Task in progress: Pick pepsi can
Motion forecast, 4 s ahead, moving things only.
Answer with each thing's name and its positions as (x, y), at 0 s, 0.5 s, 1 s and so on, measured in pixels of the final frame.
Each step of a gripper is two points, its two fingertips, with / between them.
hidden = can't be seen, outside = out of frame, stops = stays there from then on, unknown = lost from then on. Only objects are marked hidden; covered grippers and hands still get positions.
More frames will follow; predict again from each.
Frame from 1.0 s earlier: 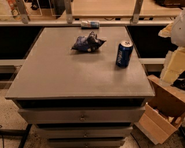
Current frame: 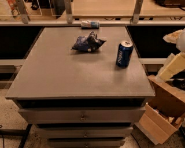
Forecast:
blue Pepsi can: (124, 54) (124, 54) (124, 54) (124, 54) (124, 54) (121, 55) (121, 53) (125, 48) (132, 40)
robot gripper: (158, 80)/(164, 38) (149, 76)/(161, 41) (143, 71)/(157, 40) (134, 68)/(146, 38) (122, 67)/(134, 38) (113, 59)/(121, 41) (112, 53)/(118, 39) (116, 47)/(121, 34) (123, 38)/(128, 26)

